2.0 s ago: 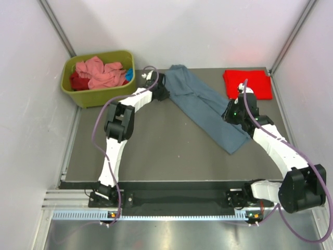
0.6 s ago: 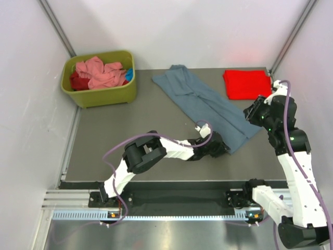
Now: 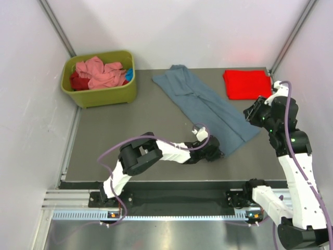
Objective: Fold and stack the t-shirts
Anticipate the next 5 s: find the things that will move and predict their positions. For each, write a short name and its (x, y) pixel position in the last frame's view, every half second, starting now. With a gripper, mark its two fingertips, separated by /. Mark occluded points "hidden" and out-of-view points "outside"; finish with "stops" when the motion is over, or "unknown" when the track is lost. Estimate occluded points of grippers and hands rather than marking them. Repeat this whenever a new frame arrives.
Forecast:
blue-grey t-shirt: (206, 109) (198, 120) (189, 126) (183, 127) (182, 127) (182, 127) (182, 127) (182, 124) (182, 113) (183, 107) (183, 105)
robot's left gripper: (224, 155)/(224, 155) (196, 168)/(196, 168) (169, 174)/(169, 174) (154, 173)/(157, 172) (156, 175)/(162, 174) (153, 175)/(160, 173) (157, 177)/(158, 177) (166, 165)/(166, 165) (171, 126)/(171, 126) (168, 107)/(168, 107) (168, 101)/(168, 101)
robot's right gripper: (245, 111)/(249, 112) (239, 118)/(242, 120) (215, 132)/(219, 133) (207, 159)/(212, 159) (202, 175)/(208, 175) (203, 176)/(206, 176) (206, 174)/(206, 174) (203, 164)/(203, 164) (201, 134)/(201, 134) (197, 112)/(197, 112) (199, 107)/(199, 107)

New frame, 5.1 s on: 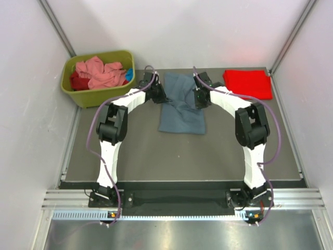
robot's left gripper: (168, 100)/(169, 100) (162, 96)/(164, 95) (168, 99)/(170, 99) (165, 99)/(168, 98) (163, 99)/(166, 98) (164, 99)/(164, 99) (163, 99)/(163, 99) (161, 98)/(164, 97) (163, 100)/(164, 100) (161, 129)/(163, 128) (160, 131)/(165, 129)
robot's right gripper: (198, 108)/(200, 108) (199, 108)/(202, 108) (196, 108)/(198, 108) (198, 107)/(201, 107) (197, 101)/(200, 101) (200, 103)/(200, 103) (202, 103)/(202, 103) (202, 103)/(205, 104) (203, 113)/(206, 113) (204, 132)/(207, 132) (202, 134)/(206, 135)

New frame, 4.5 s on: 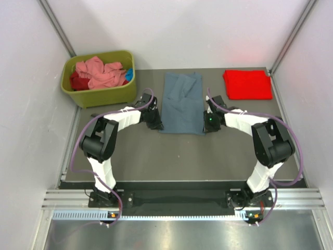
blue-grey t-shirt: (183, 104) (183, 104) (183, 104) (183, 104) (184, 108) (187, 122) (187, 127) (187, 119) (184, 114) stops
robot's left gripper: (162, 128)/(163, 128) (160, 130)/(165, 129) (158, 133)/(163, 131) (161, 132)/(161, 132) (161, 132)/(161, 132) (166, 147)/(166, 147) (166, 150)/(166, 150) (160, 115)/(160, 115) (160, 98)/(160, 98) (156, 94)/(160, 92) (166, 94)/(167, 94)
robot's right gripper: (204, 131)/(206, 131) (202, 134)/(207, 134) (203, 133)/(207, 133) (202, 131)/(206, 132) (204, 133)/(204, 133) (217, 146)/(217, 146) (222, 144)/(222, 144) (213, 112)/(213, 112) (202, 94)/(203, 95) (205, 91)/(208, 92) (197, 96)/(198, 96)

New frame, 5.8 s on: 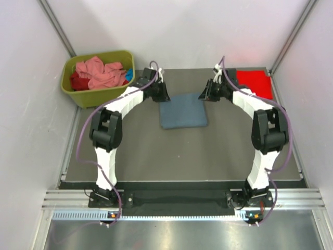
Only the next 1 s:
robot's left gripper: (169, 101)/(170, 101) (166, 124)/(167, 124) (164, 106)/(166, 106)
robot's right gripper: (198, 99)/(200, 99) (202, 117)/(204, 118) (205, 105)/(214, 106)

